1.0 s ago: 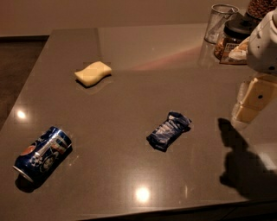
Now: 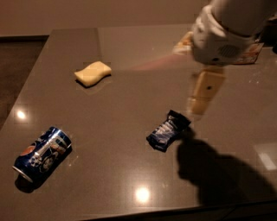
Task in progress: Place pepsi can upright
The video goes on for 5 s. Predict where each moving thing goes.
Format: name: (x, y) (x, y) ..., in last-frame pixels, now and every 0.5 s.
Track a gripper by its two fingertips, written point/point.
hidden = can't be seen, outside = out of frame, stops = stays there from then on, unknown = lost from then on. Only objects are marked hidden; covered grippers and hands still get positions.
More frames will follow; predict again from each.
blue Pepsi can: (43, 154) (43, 154) (43, 154) (43, 154) (43, 154) (43, 154) (43, 154) (43, 154) (45, 154) (51, 134) (58, 118)
robot gripper: (195, 117)/(175, 51) (162, 119)/(134, 54) (127, 130)/(90, 66) (102, 143)/(57, 84) (85, 156)/(34, 100) (72, 168)/(19, 116) (64, 179)/(10, 131) (54, 175)/(22, 141) (48, 172)/(31, 145) (53, 149)/(41, 126) (58, 130)/(50, 109)

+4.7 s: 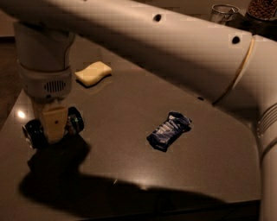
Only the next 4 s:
blue Pepsi can: (53, 128) (61, 114) (68, 100) (79, 97) (92, 95) (99, 93) (102, 92) (106, 93) (115, 94)
robot gripper: (55, 142)/(44, 120) (59, 124)/(52, 103) (64, 107)/(61, 86) (75, 102)/(76, 84) (87, 98)/(90, 82) (93, 96)/(96, 81) (96, 95)/(99, 81) (98, 99)/(104, 78) (102, 108)/(115, 70)

